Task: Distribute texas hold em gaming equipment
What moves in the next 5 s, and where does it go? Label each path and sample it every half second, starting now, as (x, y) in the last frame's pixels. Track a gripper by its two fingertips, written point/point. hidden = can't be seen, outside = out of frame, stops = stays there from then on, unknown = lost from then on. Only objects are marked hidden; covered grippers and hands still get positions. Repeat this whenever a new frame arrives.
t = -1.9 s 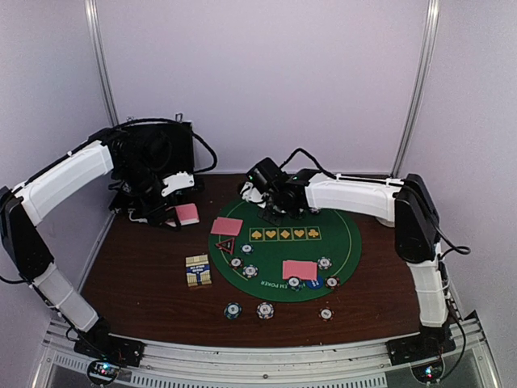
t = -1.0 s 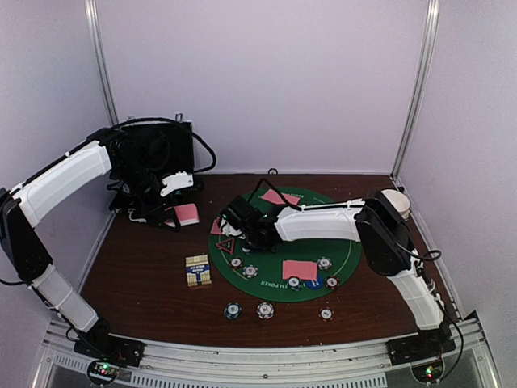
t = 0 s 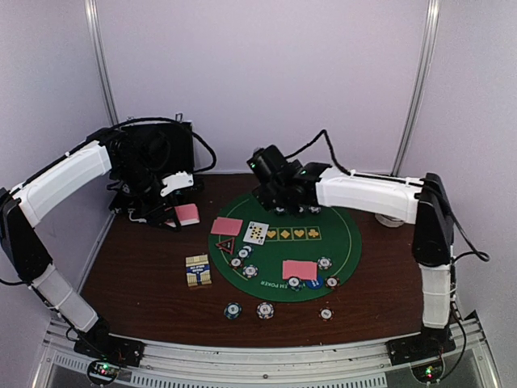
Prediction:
black-suit playing card: (185, 213) (186, 213) (187, 212) (187, 212) (187, 212) (188, 212) (193, 211) (194, 210) (194, 210) (203, 208) (239, 199)
right gripper: (254, 194)/(271, 210) (239, 195)/(262, 207) (213, 203)/(233, 224) (188, 210)/(206, 234) (182, 208)/(196, 234) (182, 208)/(195, 232) (192, 209)/(203, 225) (203, 205)/(210, 213) (200, 206)/(205, 211) (208, 204)/(211, 207) (244, 194)/(246, 196)

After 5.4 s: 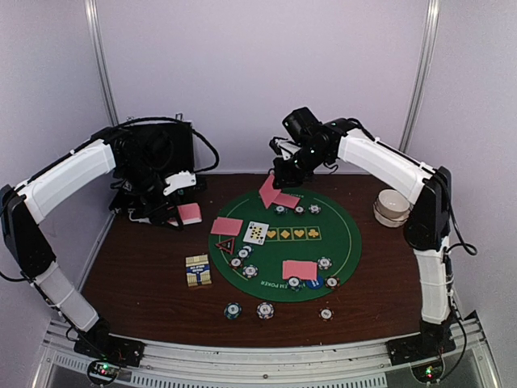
black-suit playing card: (270, 191) hidden hidden hidden (263, 232) stops
right gripper: (275, 185)/(277, 187) (271, 222)/(274, 221) (266, 238)/(270, 238) (260, 241)/(273, 250) (247, 214)/(268, 224) (228, 191)/(253, 202) (204, 203)/(222, 226) (190, 202)/(207, 226) (182, 203)/(195, 228) (180, 206)/(192, 228) (185, 208)/(194, 225)

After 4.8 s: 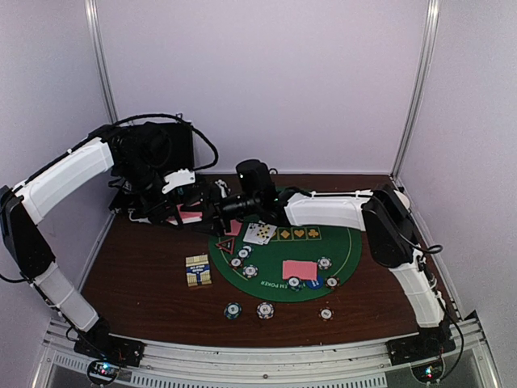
black-suit playing card: (189, 210) (193, 210) (196, 209) (219, 207) (259, 202) (284, 200) hidden hidden (278, 237) stops
right gripper: (181, 208)/(192, 228) (190, 206)/(199, 220) (199, 204)/(204, 210) (223, 202)/(226, 203) (260, 198)/(263, 198) (280, 207)/(283, 206) (272, 239)/(275, 237) (265, 248)/(274, 253) (255, 230)/(272, 243) (250, 200)/(273, 211) (236, 190)/(261, 202)

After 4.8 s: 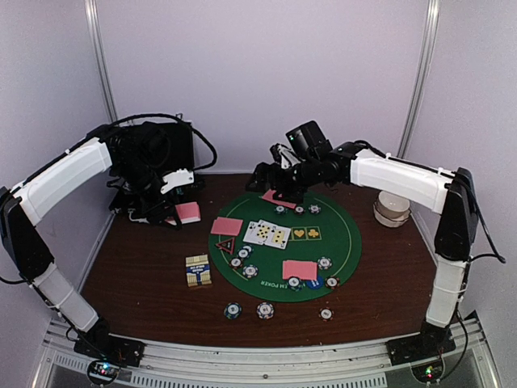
red-backed playing card: (187, 210) (187, 210) (187, 210) (187, 210) (187, 210) (192, 210) (198, 210) (214, 211) (248, 209) (290, 213) (297, 224)
right gripper: (246, 188)/(273, 197) (225, 193)/(247, 207) (203, 197)/(221, 216) (182, 202)/(196, 226) (180, 208)/(194, 232) (187, 208)/(200, 225) (199, 205)/(207, 215) (220, 202)/(224, 207) (257, 198)/(260, 200) (298, 203)/(301, 205) (305, 214)/(307, 216)

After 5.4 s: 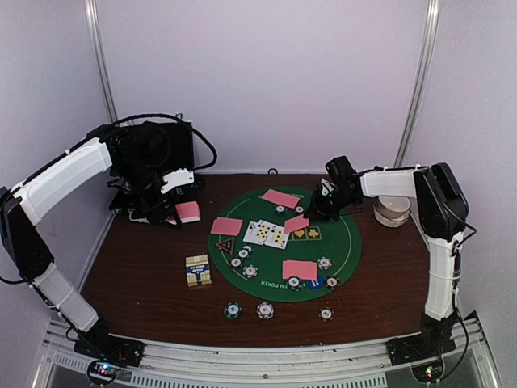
red-backed card deck: (186, 213) (186, 213) (186, 213) (186, 213) (186, 213) (186, 213) (186, 213) (186, 213) (185, 213) (182, 216) (176, 220)
red-backed playing card: (187, 210) (187, 210) (187, 210) (187, 210) (187, 210) (188, 210) (193, 210) (195, 209) (221, 202) (274, 205) (292, 227)
left gripper: (180, 227)/(179, 203) (180, 227)/(179, 203) (180, 227)/(179, 203) (180, 227)/(179, 203) (180, 227)/(179, 203) (180, 227)/(179, 203) (180, 227)/(179, 203) (180, 227)/(179, 203) (179, 228)/(179, 204) (176, 230)/(176, 206) (170, 235)/(170, 210)
right gripper: (305, 215)/(308, 217) (304, 209)/(318, 217) (242, 189)/(261, 205) (214, 192)/(228, 214) (190, 199)/(203, 223) (182, 205)/(195, 225) (192, 206)/(202, 219) (203, 204)/(207, 207) (230, 193)/(233, 195) (284, 197)/(286, 199) (301, 219)/(303, 221)

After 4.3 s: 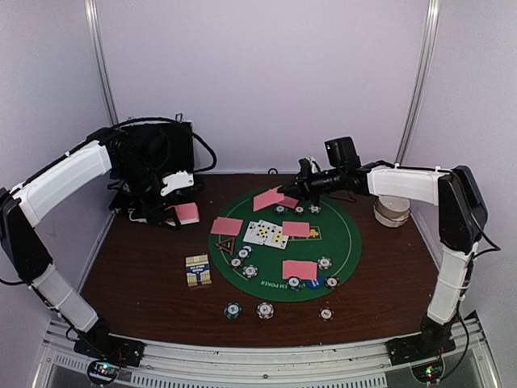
red-backed card deck: (184, 214) (178, 219) (172, 225) (166, 244) (164, 262) (171, 271) stops
red-backed playing card: (268, 198) (286, 220) (301, 238) stops
left gripper: (179, 229)/(178, 205) (172, 233)/(172, 209) (165, 239)/(165, 216) (160, 257)/(160, 234) (158, 274)/(158, 252) (166, 281)/(166, 260) (167, 273)/(166, 252) (153, 250)/(158, 236) (151, 248)/(157, 233) stops
right gripper: (278, 189)/(280, 192) (295, 211)/(297, 214) (309, 230)/(314, 234) (310, 218)/(326, 225) (313, 205)/(339, 215) (321, 212)/(349, 222) (336, 210)/(361, 215) (368, 211)/(380, 214) (378, 222)/(387, 227) (380, 229)/(391, 235) (382, 228)/(393, 234)

